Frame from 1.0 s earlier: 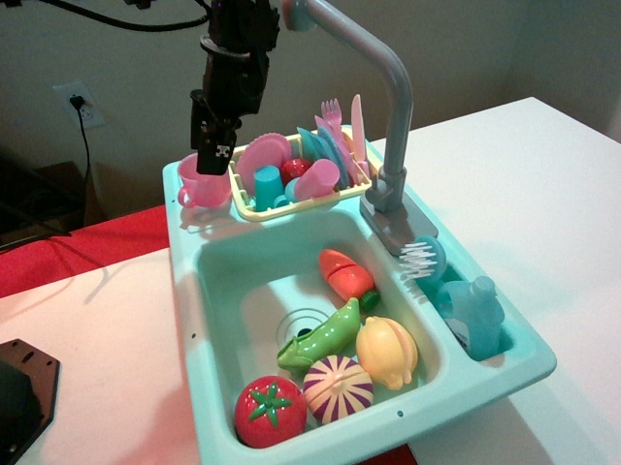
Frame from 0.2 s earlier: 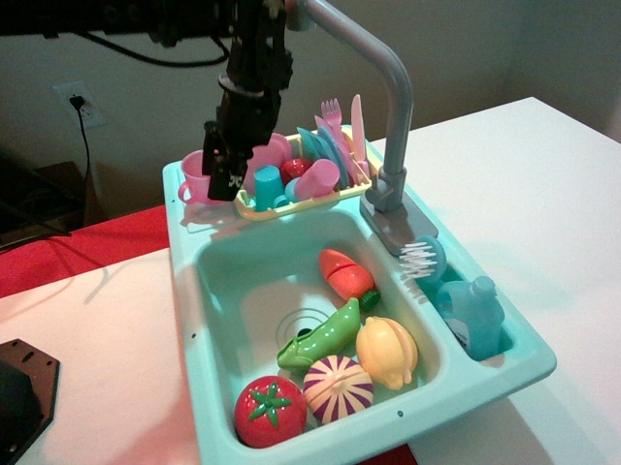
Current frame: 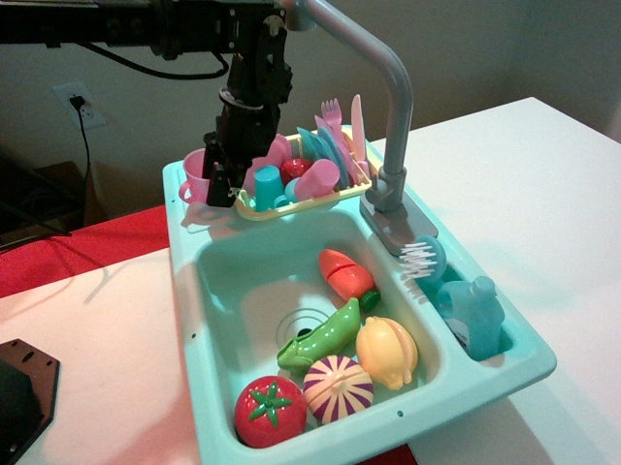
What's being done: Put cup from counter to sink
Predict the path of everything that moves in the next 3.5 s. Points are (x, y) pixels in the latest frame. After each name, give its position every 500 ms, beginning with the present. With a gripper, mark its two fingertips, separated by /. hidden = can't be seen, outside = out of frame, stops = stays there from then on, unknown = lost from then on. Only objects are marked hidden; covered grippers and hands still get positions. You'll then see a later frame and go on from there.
pink cup with handle: (207, 176) (215, 165) (223, 154) (257, 220) (276, 290) (268, 289) stops
black robot gripper: (220, 204)/(211, 179) (226, 191)/(218, 172) (231, 177)/(226, 166) (273, 254)/(260, 241) (299, 336)/(276, 320) (294, 323)/(269, 307) (291, 306)/(265, 292) (266, 202)/(240, 197)

